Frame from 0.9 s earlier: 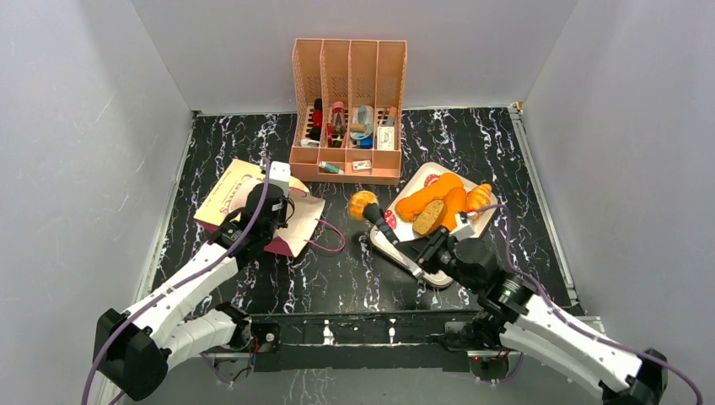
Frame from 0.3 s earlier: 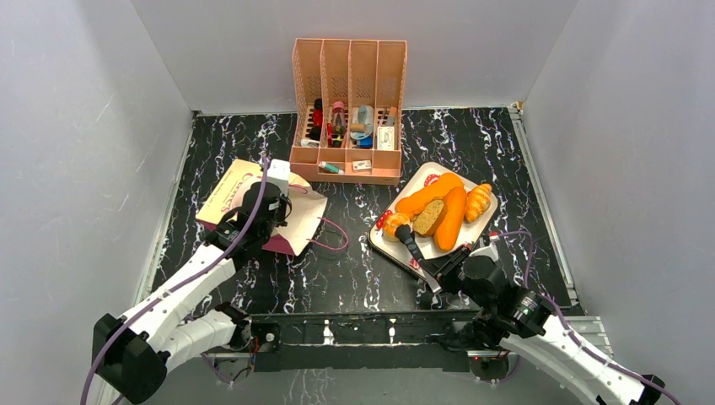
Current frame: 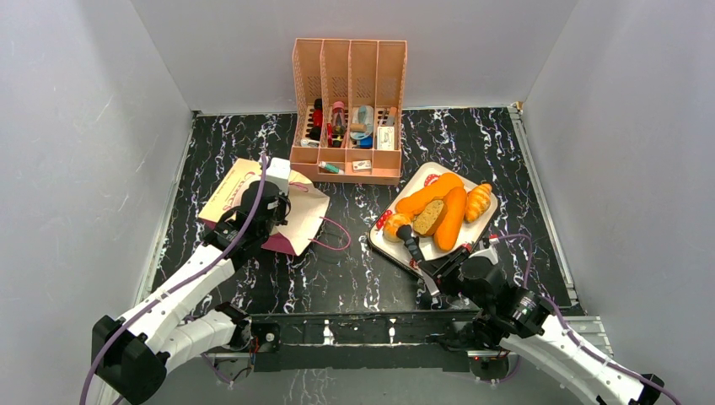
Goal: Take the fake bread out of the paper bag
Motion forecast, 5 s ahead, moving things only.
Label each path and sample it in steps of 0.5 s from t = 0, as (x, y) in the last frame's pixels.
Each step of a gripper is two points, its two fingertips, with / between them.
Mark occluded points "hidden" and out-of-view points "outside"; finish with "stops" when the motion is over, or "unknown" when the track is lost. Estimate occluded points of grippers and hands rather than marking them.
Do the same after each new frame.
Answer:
robot's right gripper: (420, 266)/(423, 270) (423, 270)/(426, 274) (428, 263)/(430, 267) (402, 252)/(405, 254) (368, 245)/(371, 247) (341, 255)/(344, 256) (312, 245)/(315, 246) (305, 228)/(309, 229) (301, 224)/(304, 226) stops

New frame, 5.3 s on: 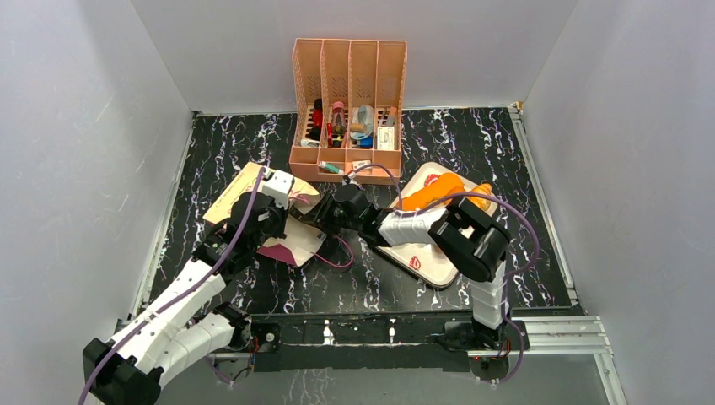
robot's right gripper: (302, 219)/(305, 221) (291, 216)/(294, 218) (285, 215)/(286, 216) (304, 222)/(305, 223) (327, 234)/(328, 235) (334, 240)/(335, 241) (316, 232)/(320, 234) (315, 231)/(319, 233) (311, 227)/(315, 229) (299, 222)/(303, 224) (295, 221)/(295, 221)

